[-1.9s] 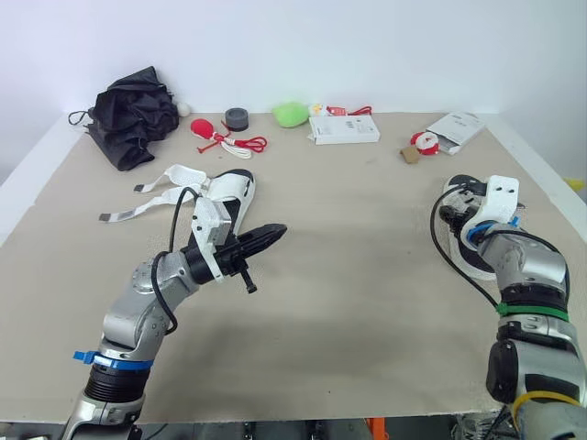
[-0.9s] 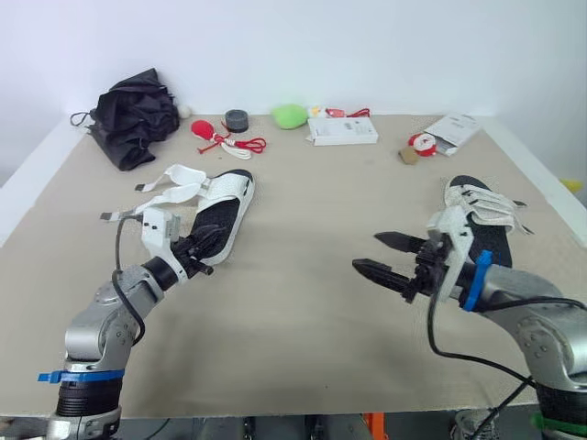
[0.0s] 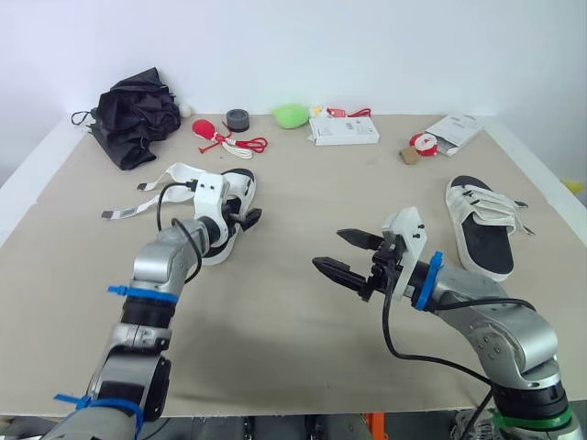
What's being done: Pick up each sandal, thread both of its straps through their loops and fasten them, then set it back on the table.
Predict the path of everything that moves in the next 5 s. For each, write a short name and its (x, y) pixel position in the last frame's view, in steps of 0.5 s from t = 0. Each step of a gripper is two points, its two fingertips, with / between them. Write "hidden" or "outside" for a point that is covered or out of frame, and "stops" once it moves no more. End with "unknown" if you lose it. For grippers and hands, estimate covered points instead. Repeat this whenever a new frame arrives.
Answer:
white sandal with black insole: (223, 213) (223, 211) (257, 231) (286, 263) (292, 275) (291, 275) (288, 274) (285, 274) stops
left gripper: (261, 212)/(239, 199) (248, 196)/(241, 194) (280, 233)/(277, 228) (296, 284)/(293, 278) (302, 298)/(297, 290) (301, 297)/(296, 290) (282, 264)/(277, 263) (259, 223)/(253, 230) (254, 201)/(246, 217) (275, 201)/(263, 223) (290, 203)/(280, 219)
right gripper: (312, 260)/(337, 232) (313, 258)/(338, 231) (327, 255)/(350, 228) (376, 263)/(379, 258) (348, 279)/(349, 274) (328, 282)/(329, 276) (322, 281)/(323, 275) (320, 280)/(321, 274) stops

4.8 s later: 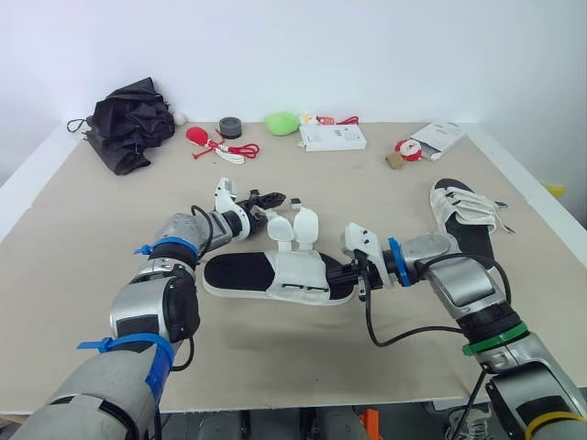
left gripper: (285, 197)/(273, 217) (298, 211)/(290, 223) (311, 225)/(306, 228) (311, 266)/(310, 263) (300, 283)/(299, 279) (304, 267)/(302, 269) (302, 262)/(301, 266) (291, 254)/(290, 264) (265, 221)/(266, 249) (238, 320)/(241, 297) (243, 310)/(243, 288)
right gripper: (315, 279)/(316, 273) (316, 281)/(317, 275) (317, 283)/(318, 277) (318, 285)/(319, 279) (315, 284)/(316, 279) (311, 283)/(312, 278) (308, 283)/(309, 277) stops

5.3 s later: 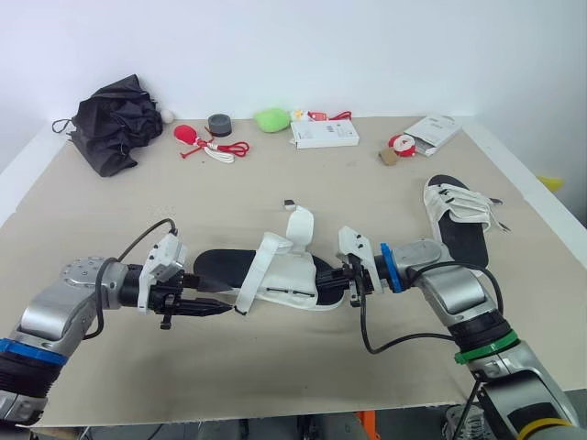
left gripper: (233, 307)/(233, 289) (248, 311)/(246, 290) (254, 308)/(252, 296) (264, 294)/(262, 291) (264, 272)/(262, 269) (279, 239)/(275, 238) (279, 250)/(275, 249) (279, 261)/(276, 259) (279, 272)/(276, 269) (279, 282)/(276, 280) (280, 286)/(277, 284)

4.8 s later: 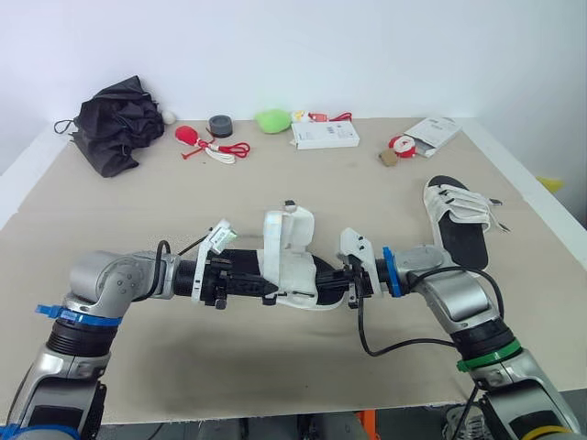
left gripper: (279, 289)/(276, 286) (281, 282)/(278, 280) (283, 278)/(280, 276) (284, 275)/(281, 273) (285, 276)/(282, 275) (283, 283)/(280, 281) (283, 280)/(280, 278) (283, 275)/(280, 273) (282, 283)/(279, 280) (282, 290)/(279, 287) (282, 290)/(279, 287)

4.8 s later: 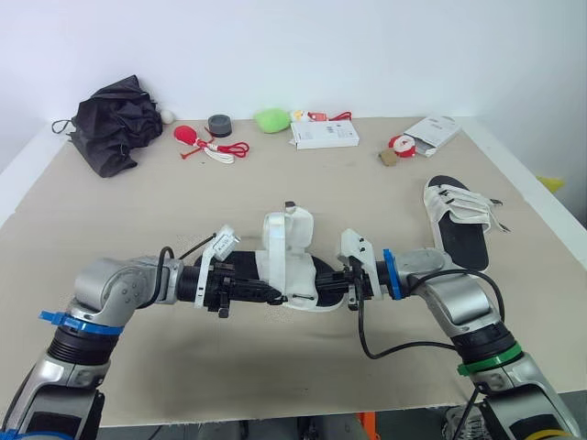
left gripper: (282, 294)/(279, 291) (283, 284)/(280, 281) (285, 274)/(282, 272) (287, 269)/(284, 266) (291, 284)/(285, 273) (270, 294)/(266, 275) (244, 317)/(243, 287) (265, 345)/(260, 307) (277, 339)/(272, 314) (263, 347)/(261, 339) (273, 320)/(270, 316)

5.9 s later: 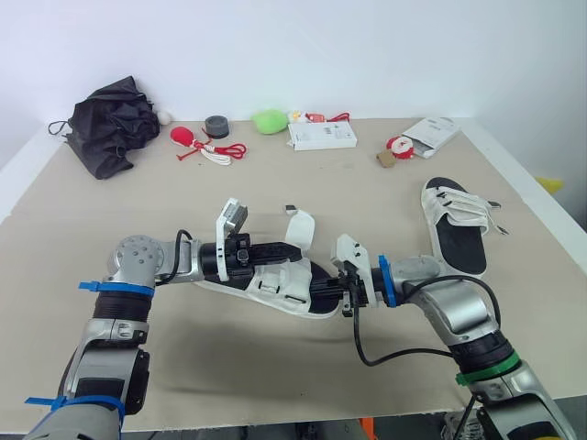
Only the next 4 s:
left gripper: (302, 254)/(299, 250) (297, 239)/(291, 244) (295, 209)/(285, 227) (303, 197)/(292, 219) (310, 198)/(299, 221) (318, 199)/(306, 224) (330, 197)/(316, 223) (333, 201)/(325, 214) (329, 205)/(326, 208)

